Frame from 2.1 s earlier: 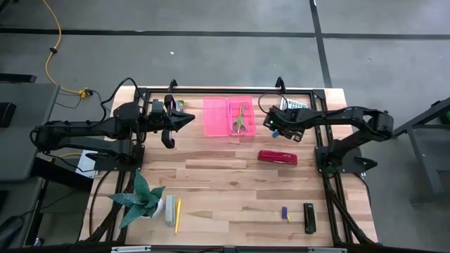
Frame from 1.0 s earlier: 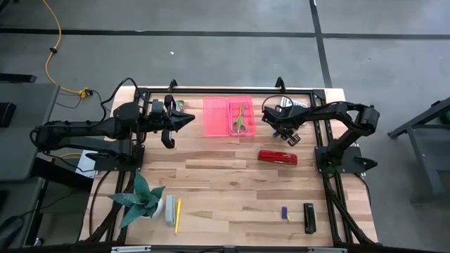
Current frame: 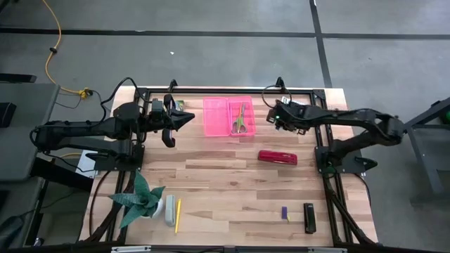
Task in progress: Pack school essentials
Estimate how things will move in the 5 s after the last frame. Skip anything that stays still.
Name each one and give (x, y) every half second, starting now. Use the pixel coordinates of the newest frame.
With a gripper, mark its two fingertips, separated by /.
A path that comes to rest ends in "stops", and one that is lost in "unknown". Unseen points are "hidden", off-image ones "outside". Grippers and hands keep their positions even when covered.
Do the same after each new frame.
small blue sharpener: hidden hidden (263, 117) hidden hidden hidden hidden hidden (247, 112) stops
robot's left gripper: (195, 115)/(195, 115) (198, 117)/(198, 117) (203, 118)/(203, 118) (203, 118)/(203, 118) (203, 115)/(203, 115) (203, 114)/(203, 114) (203, 114)/(203, 114) (203, 115)/(203, 115) (203, 119)/(203, 119) stops
robot's right gripper: (278, 122)/(281, 123) (264, 111)/(266, 109) (263, 116)/(263, 114) (261, 114)/(261, 112) (246, 102)/(248, 101) (244, 109)/(246, 108) (245, 109)/(248, 109) (241, 104)/(248, 102) (252, 124)/(253, 117) (262, 126)/(263, 118) (262, 126)/(263, 118)

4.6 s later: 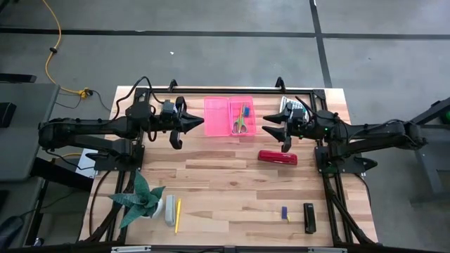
yellow and green crayon box: (173, 108) (173, 108) (173, 108) (173, 108) (173, 108) (171, 106) (172, 108) (190, 88) (205, 105) (208, 111) (213, 110)
robot's left gripper: (204, 120)/(204, 120) (205, 121)/(205, 121) (195, 116)/(198, 122) (177, 107)/(182, 111) (173, 111)/(177, 116) (174, 111)/(175, 113) (177, 109)/(177, 110) (189, 94)/(189, 94) (201, 111)/(201, 111) (206, 120)/(206, 120) (207, 118)/(207, 118)

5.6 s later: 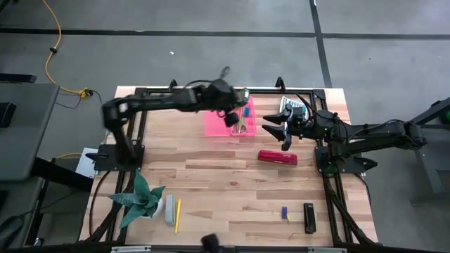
yellow and green crayon box: (243, 98) (245, 102) (241, 108) (242, 107) (242, 106) (242, 106) (241, 106) (237, 108) (233, 109) stops
robot's left gripper: (239, 104)/(239, 104) (241, 108)/(241, 108) (240, 106)/(240, 107) (238, 96)/(241, 102) (226, 101)/(227, 106) (190, 104)/(190, 104) (191, 109)/(191, 109) stops
robot's right gripper: (262, 125)/(263, 118) (262, 124)/(263, 116) (262, 124)/(263, 116) (262, 124)/(263, 116) (262, 119)/(265, 112) (257, 96)/(257, 96) (250, 102)/(250, 102) (253, 101)/(253, 101) (247, 99)/(247, 99) (258, 116)/(258, 116) (265, 120)/(265, 120)

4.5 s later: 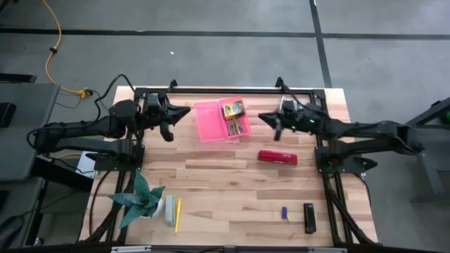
robot's right gripper: (258, 116)/(258, 116) (265, 120)/(265, 120) (288, 121)/(288, 121) (292, 127)/(299, 127) (291, 127)/(299, 129) (294, 128)/(299, 132) (292, 130)/(296, 133) (293, 130)/(295, 132) (296, 128)/(297, 128) (285, 133)/(285, 133) (261, 128)/(261, 128)

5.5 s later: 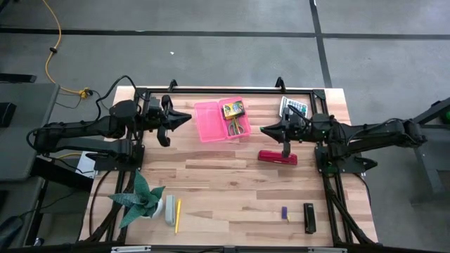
small green eraser cap: (261, 128) hidden hidden hidden hidden (245, 126) stops
robot's right gripper: (261, 130)/(261, 130) (245, 121)/(245, 121) (240, 122)/(240, 122) (242, 119)/(242, 118) (241, 121)/(243, 115) (250, 135)/(249, 128) (255, 134)/(254, 127) (255, 142)/(255, 138) (281, 191)/(285, 189) (282, 211)/(288, 212) (284, 209)/(291, 209)

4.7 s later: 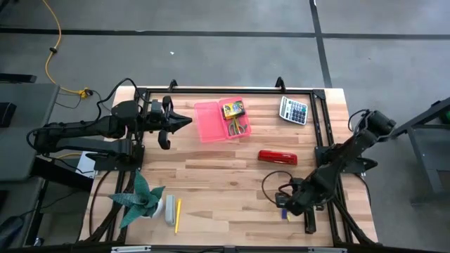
purple eraser: (284, 212) hidden hidden hidden hidden (240, 150) (230, 130) (230, 130) hidden hidden hidden
robot's left gripper: (192, 120)/(192, 120) (192, 120)/(192, 120) (192, 120)/(192, 120) (192, 120)/(192, 120) (192, 119)/(192, 119) (198, 120)/(198, 120) (210, 131)/(210, 131) (210, 126)/(210, 126) stops
robot's right gripper: (289, 210)/(296, 211) (282, 209)/(290, 210) (282, 210)/(289, 211) (284, 209)/(285, 209) (270, 182)/(271, 181) (239, 148)/(239, 147) (230, 128)/(230, 126) (230, 127)/(230, 125) (239, 117)/(240, 116) (241, 117)/(243, 117) (241, 119)/(244, 118)

